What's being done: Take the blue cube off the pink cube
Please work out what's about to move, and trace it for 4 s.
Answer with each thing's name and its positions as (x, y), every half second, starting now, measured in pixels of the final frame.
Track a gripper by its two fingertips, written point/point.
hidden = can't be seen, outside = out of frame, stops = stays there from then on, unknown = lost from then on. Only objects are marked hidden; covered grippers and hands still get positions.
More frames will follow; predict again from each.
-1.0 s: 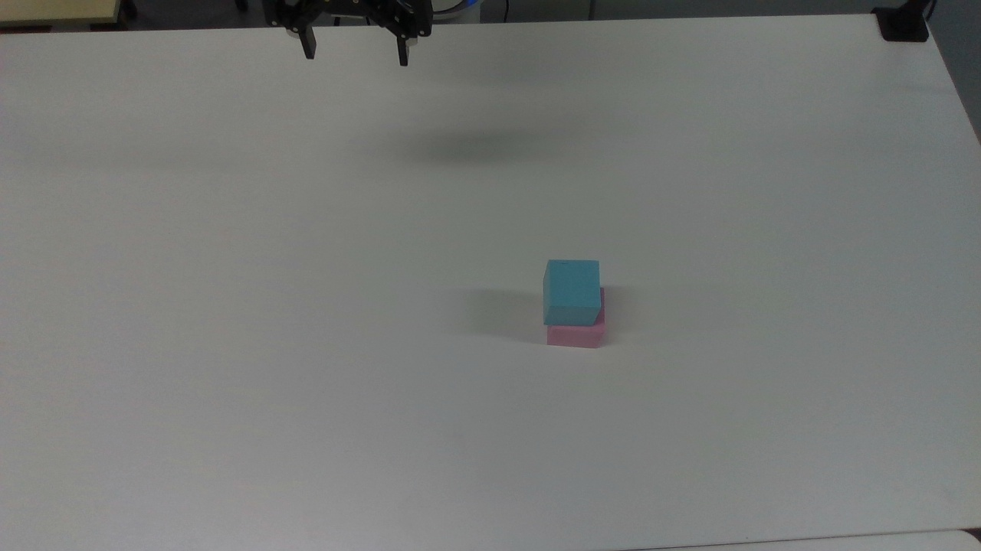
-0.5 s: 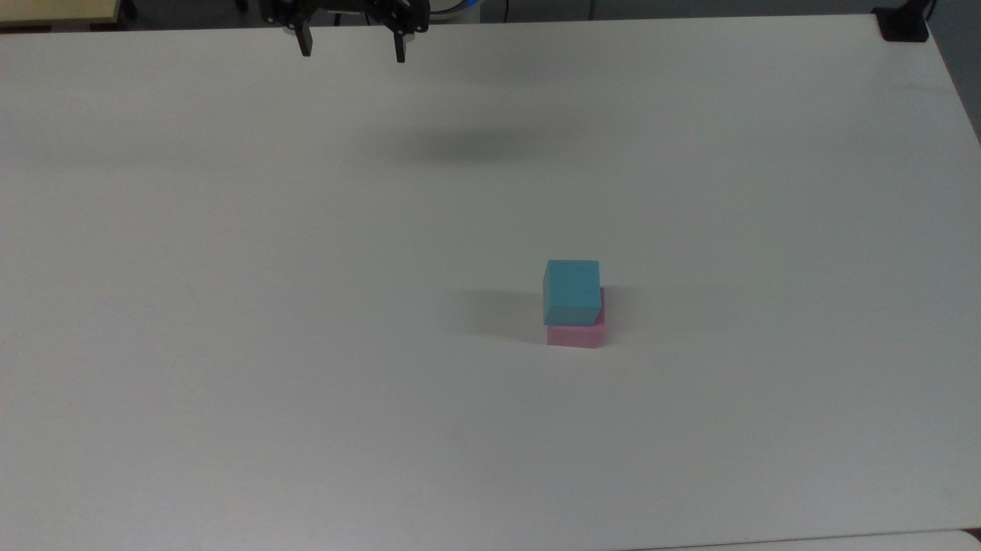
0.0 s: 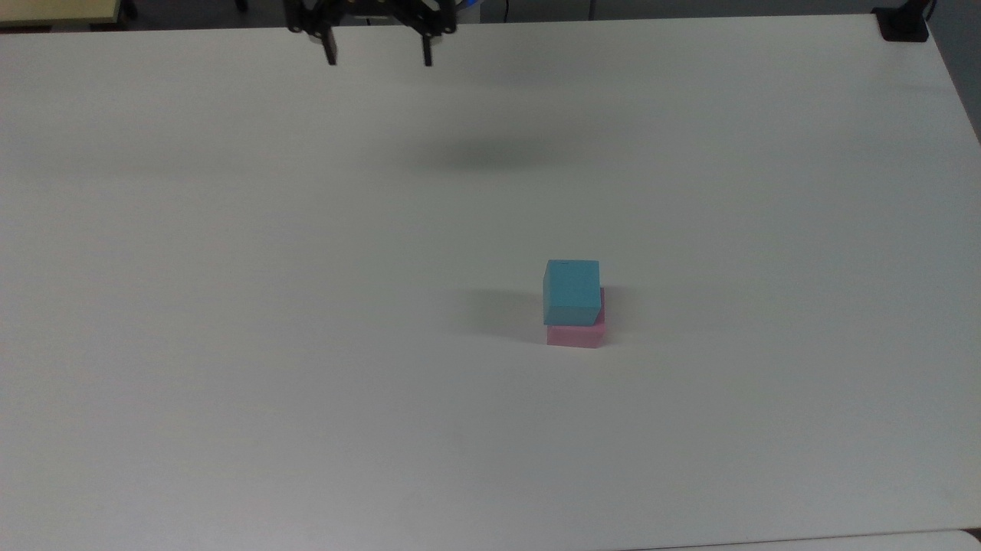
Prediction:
blue cube: (572, 292) (572, 292) (572, 292) (571, 293) (563, 289) (471, 272) (307, 279) (225, 307) (189, 319)
gripper: (341, 61)/(427, 62) (437, 186)/(521, 186) (517, 262)/(595, 263) (523, 281)/(596, 283) (542, 287)/(588, 288) (473, 262)/(524, 265) (232, 252)/(284, 254) (169, 297)/(216, 302) (170, 310)/(215, 314)

